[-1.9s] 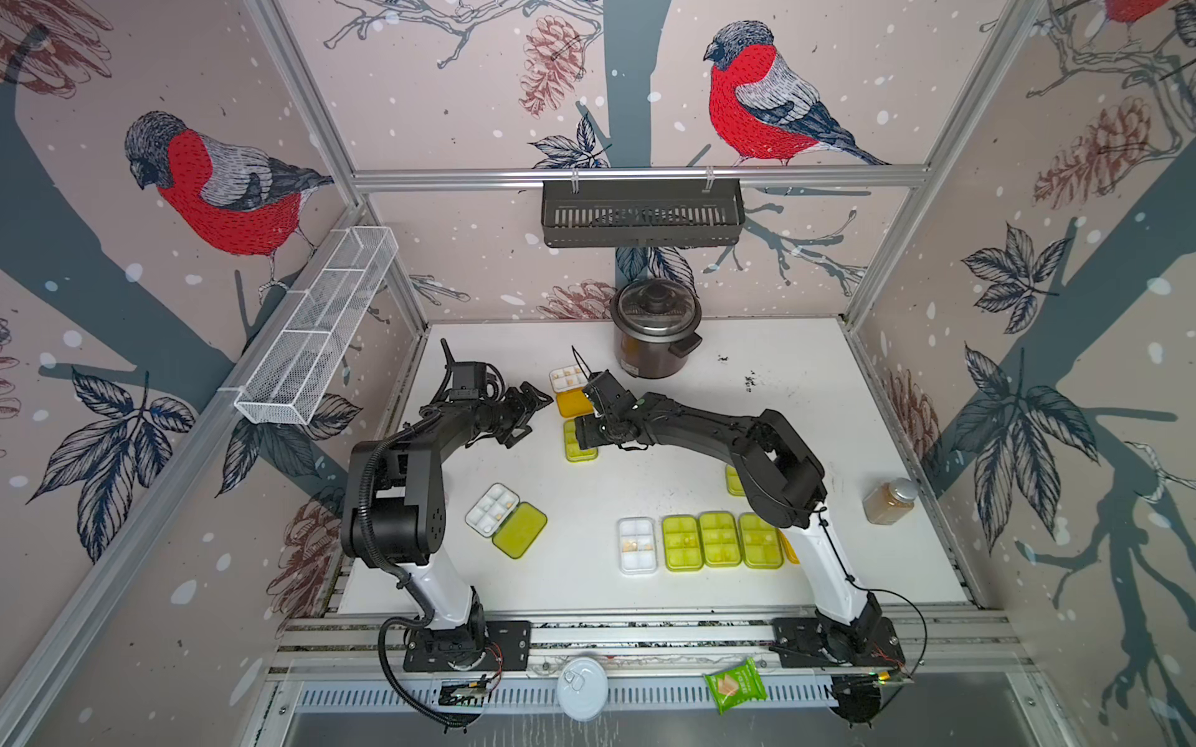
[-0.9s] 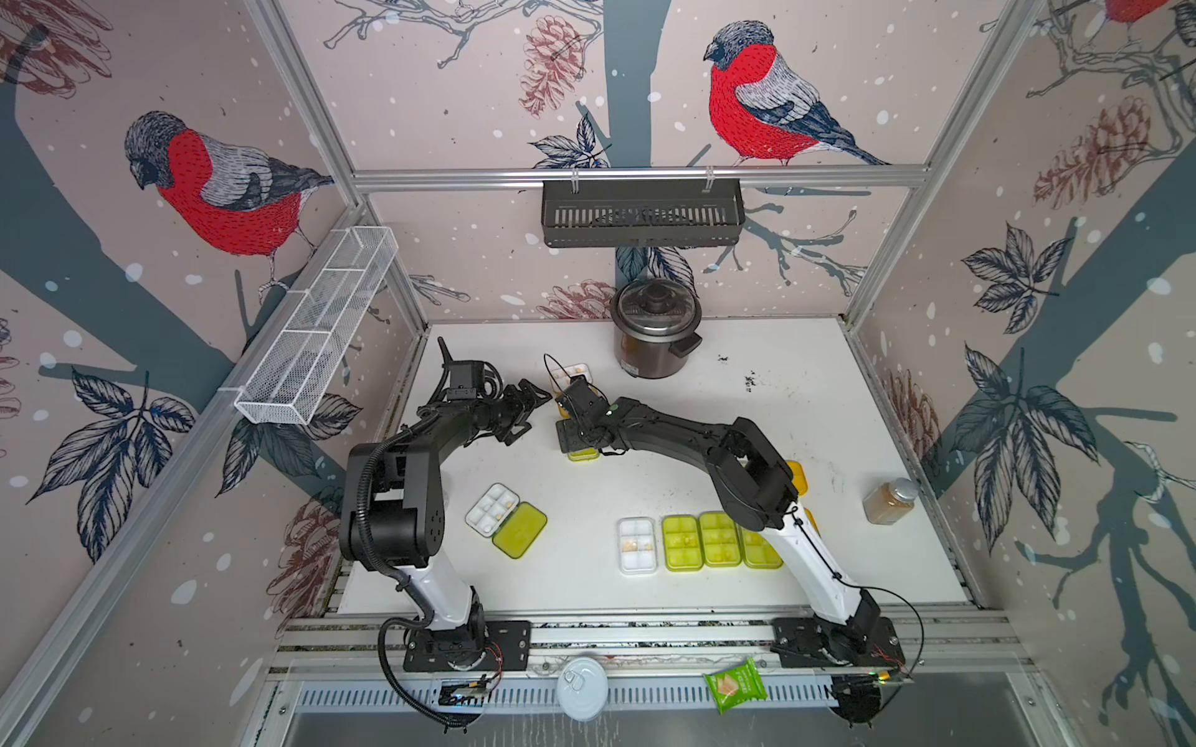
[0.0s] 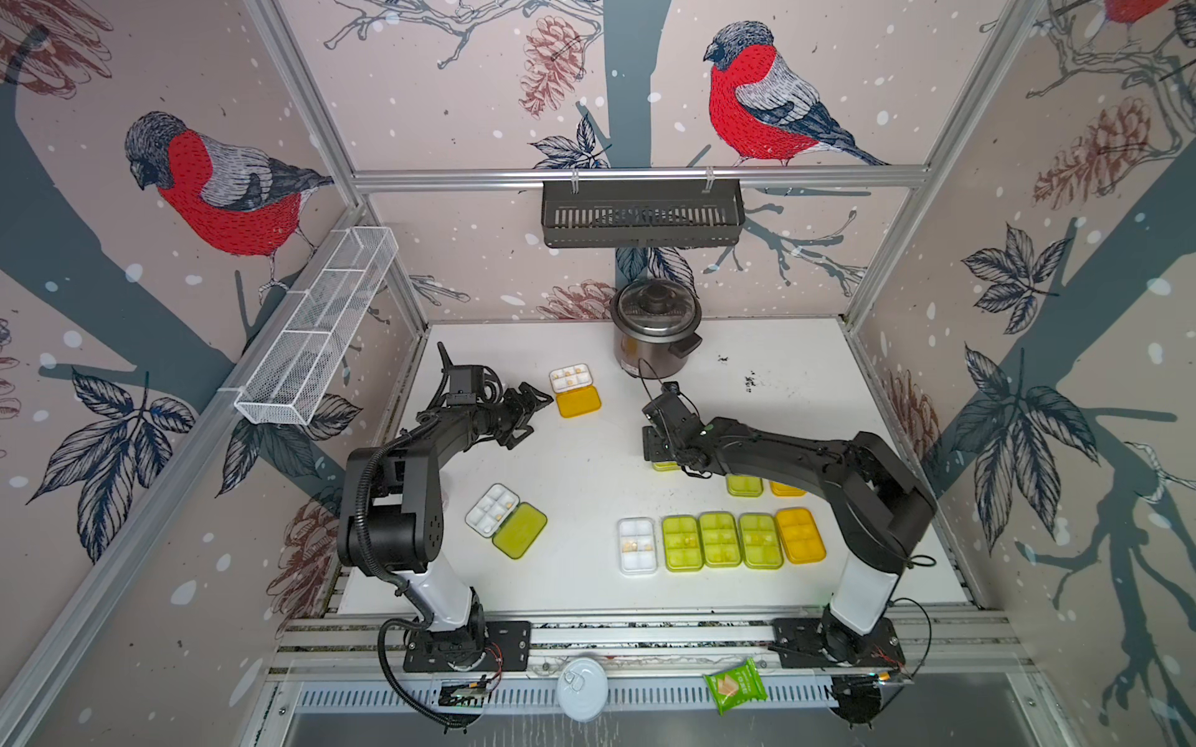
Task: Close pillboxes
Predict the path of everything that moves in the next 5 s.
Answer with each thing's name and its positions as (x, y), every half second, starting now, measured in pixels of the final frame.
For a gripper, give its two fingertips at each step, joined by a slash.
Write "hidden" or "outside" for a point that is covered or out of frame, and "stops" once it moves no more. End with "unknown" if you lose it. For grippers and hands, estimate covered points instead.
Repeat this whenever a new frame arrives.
green-lidded pillbox: (663, 450) (703, 480) stops
green-lidded pillbox: (506, 519) (506, 519) (506, 519) (506, 519) (506, 519) (506, 519) (506, 519) (506, 519) (513, 510) (522, 498) (526, 490)
robot's left gripper: (533, 427)/(551, 399) (534, 429)/(552, 400) (534, 429)/(552, 401) (534, 428)/(552, 400) (502, 416)/(528, 389) (480, 504)/(507, 465) (476, 549)/(505, 505) (483, 550)/(512, 507) (496, 543)/(526, 502) (520, 524)/(552, 488) (535, 494)/(568, 463)
robot's right gripper: (647, 440)/(678, 437) (687, 469)/(719, 468) (692, 476)/(725, 476) (683, 467)/(719, 466) (670, 439)/(711, 433) (676, 444)/(721, 437) stops

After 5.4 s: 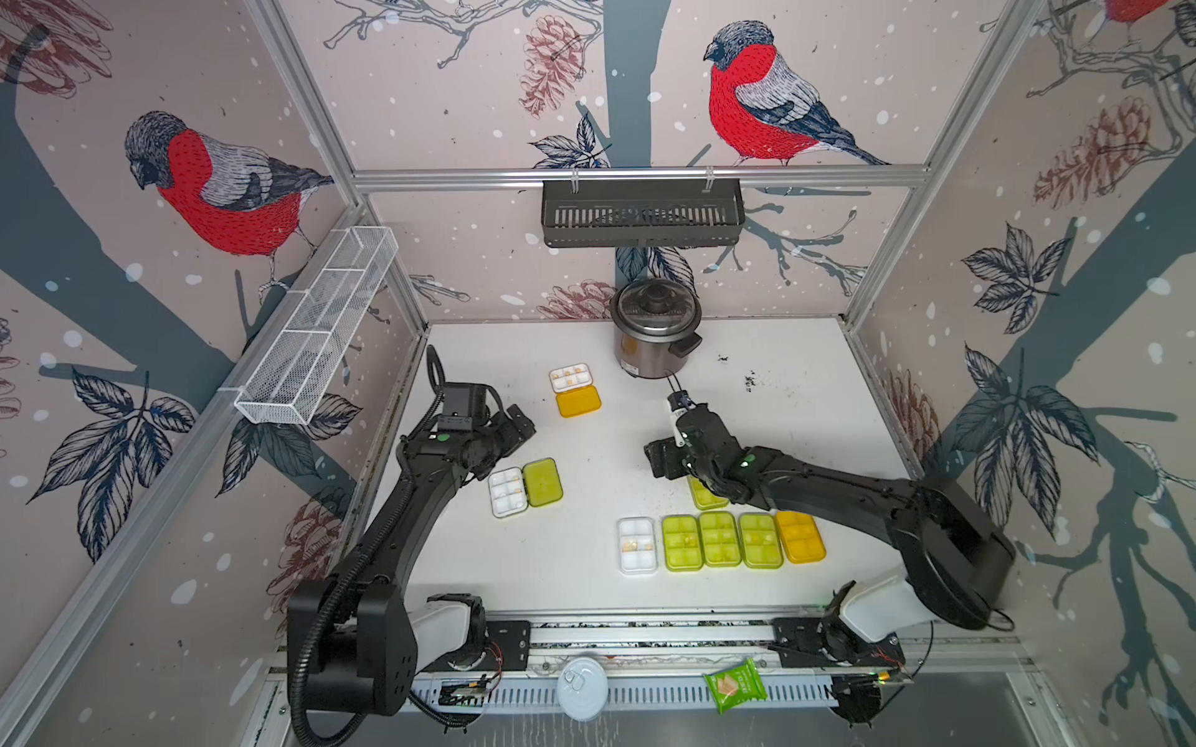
robot's left gripper: (498, 455)/(532, 425) (466, 480)/(497, 446) (480, 489)/(509, 454) (496, 483)/(525, 452) (506, 484)/(536, 454) (508, 483)/(537, 453) (511, 482)/(539, 452) (515, 479)/(540, 447) (496, 476)/(518, 441) stops
robot's right gripper: (645, 450)/(680, 439) (576, 467)/(600, 461) (555, 477)/(576, 477) (559, 472)/(579, 477) (559, 474)/(581, 481) (556, 469)/(577, 479) (549, 467)/(567, 477) (544, 464)/(562, 472) (534, 466)/(554, 473) (534, 468)/(556, 473) (531, 470)/(562, 464)

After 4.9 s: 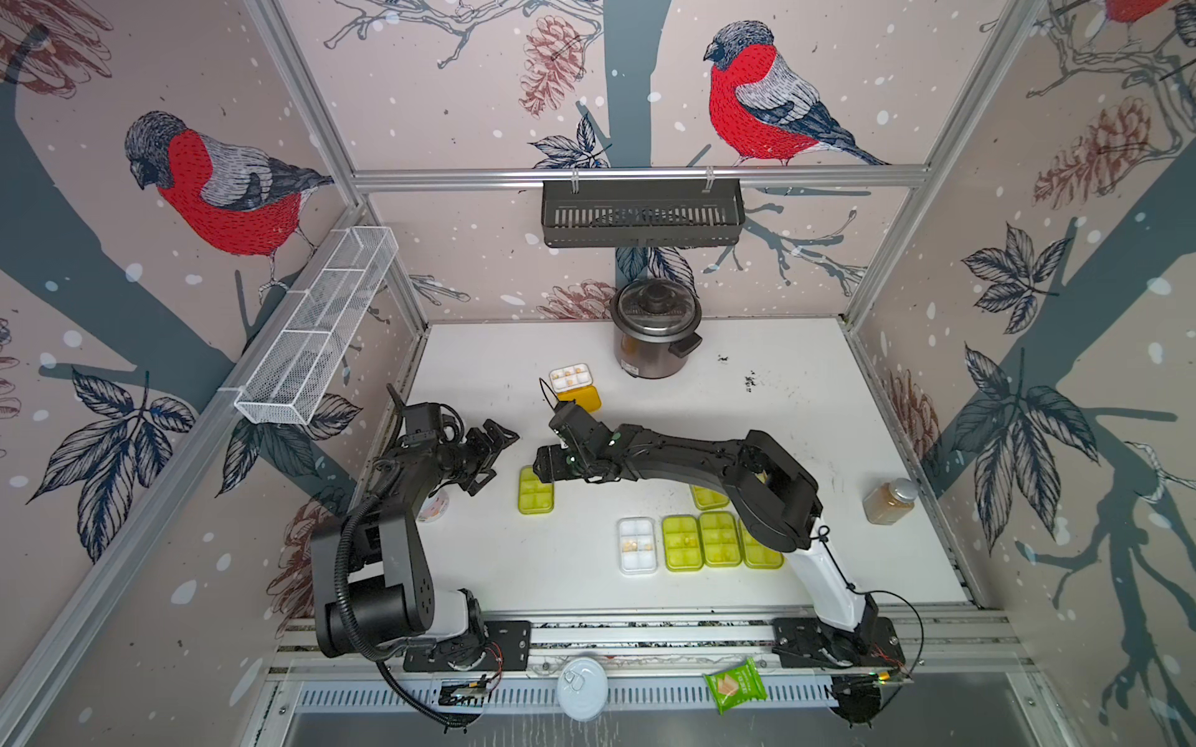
green-lidded pillbox: (536, 489) (536, 489) (536, 489) (536, 489) (533, 492) (546, 492) (580, 482) (637, 477) (667, 486) stops
robot's right gripper: (533, 469)/(563, 465) (530, 475)/(561, 464) (530, 481)/(561, 469) (528, 482)/(559, 470) (514, 490)/(552, 474) (524, 489)/(557, 475) (554, 472)/(586, 461) (638, 465)/(671, 460) (653, 477)/(685, 473) (652, 479)/(686, 476) (644, 473)/(682, 470)

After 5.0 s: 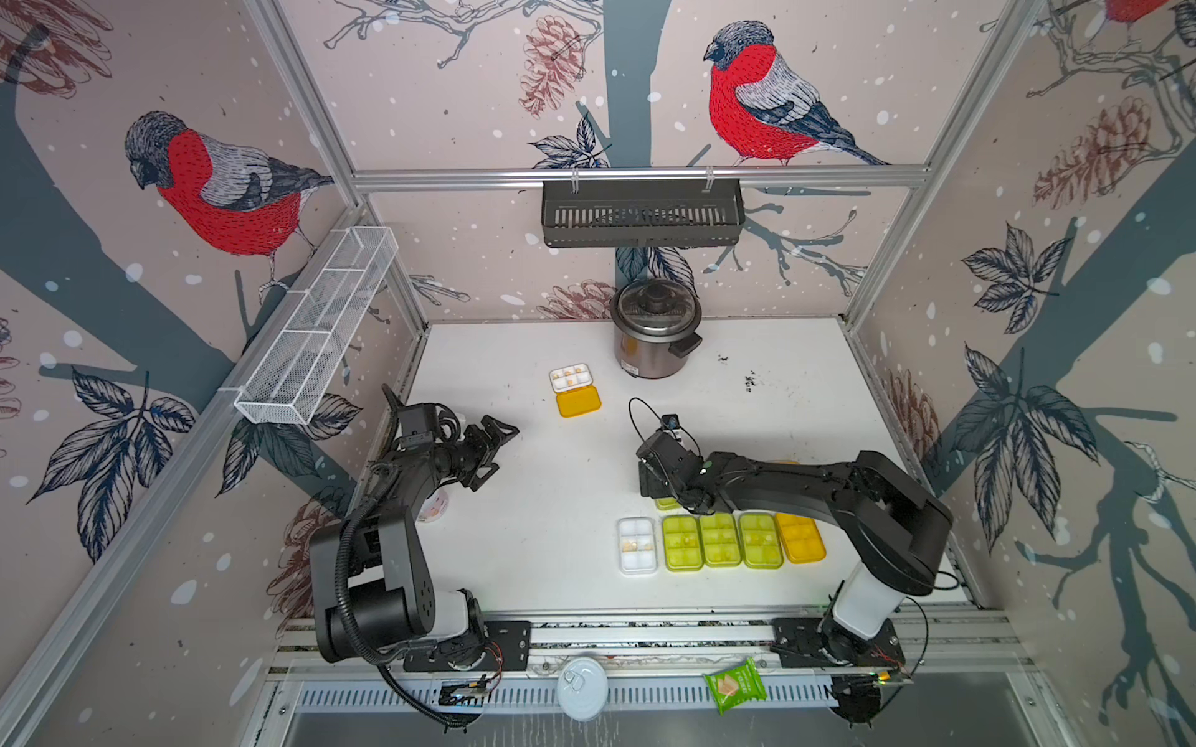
orange-lidded pillbox: (574, 390) (574, 390) (574, 390) (574, 390) (574, 390) (574, 390) (571, 392) (568, 395) (563, 402) (555, 428) (549, 450)
robot's left gripper: (498, 465)/(517, 431) (500, 393)/(521, 363) (540, 393)/(563, 369) (555, 398)/(567, 391) (556, 403)/(565, 399) (553, 406)/(561, 403) (551, 406)/(556, 404) (550, 407)/(552, 406) (545, 414)/(547, 414) (535, 445)/(537, 444) (530, 472)/(537, 468)
robot's right gripper: (644, 473)/(682, 470) (636, 455)/(678, 449) (656, 453)/(700, 447) (668, 454)/(710, 449) (667, 452)/(708, 447) (666, 454)/(707, 449) (666, 456)/(706, 450) (666, 457)/(706, 452) (661, 457)/(701, 451) (658, 458)/(697, 452) (654, 464)/(692, 456)

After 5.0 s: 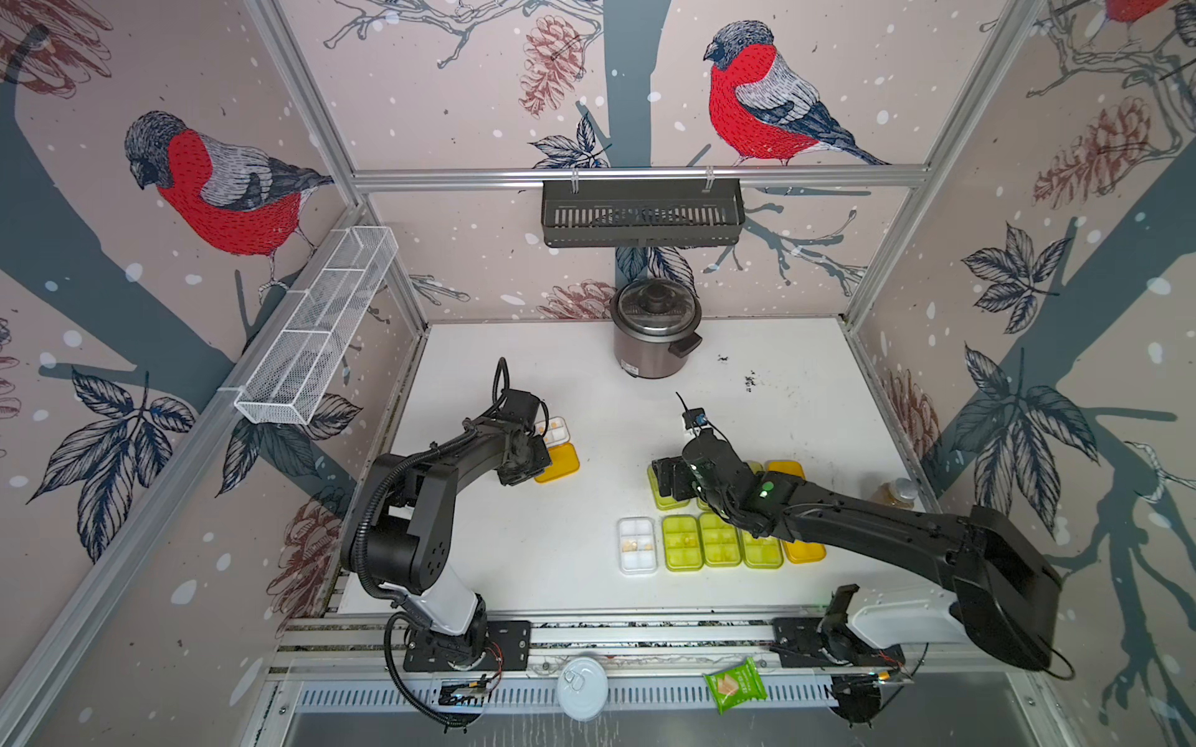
orange-lidded pillbox: (549, 450) (559, 446) hidden (577, 426) stops
robot's left gripper: (530, 472)/(537, 468) (546, 477)/(562, 471) (599, 448)/(614, 444) (566, 401)/(584, 395) (512, 406)/(541, 388) (515, 423)/(542, 397) (532, 432)/(555, 404) (542, 428)/(565, 402) stops
robot's right gripper: (654, 464)/(692, 456) (654, 463)/(694, 455) (655, 460)/(695, 453) (637, 441)/(678, 434) (604, 420)/(643, 415) (589, 427)/(625, 422) (584, 431)/(615, 432) (582, 423)/(608, 431) (583, 422)/(608, 431) (580, 416)/(604, 427) (576, 415)/(599, 426)

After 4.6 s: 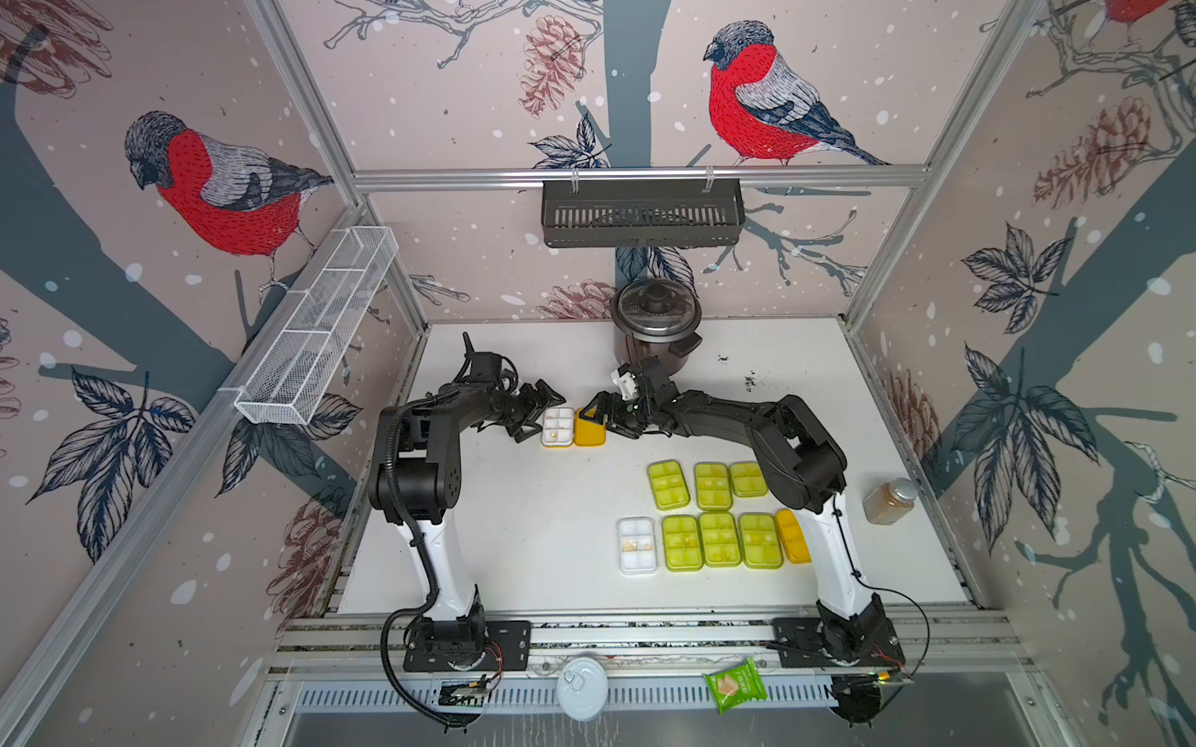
robot's left gripper: (543, 428)/(565, 401) (546, 428)/(568, 403) (544, 434)/(563, 405) (518, 422)/(533, 390) (518, 419)/(532, 388) (518, 418)/(532, 387) (518, 418)/(532, 387) (517, 415)/(532, 386) (509, 405)/(524, 376) stops
robot's right gripper: (579, 416)/(603, 427) (574, 412)/(596, 423) (566, 405)/(590, 415) (548, 417)/(575, 422) (549, 415)/(582, 413) (554, 422)/(588, 416) (557, 397)/(591, 392) (562, 395)/(595, 394) (563, 411)/(603, 401) (547, 431)/(585, 419) (550, 431)/(582, 420)

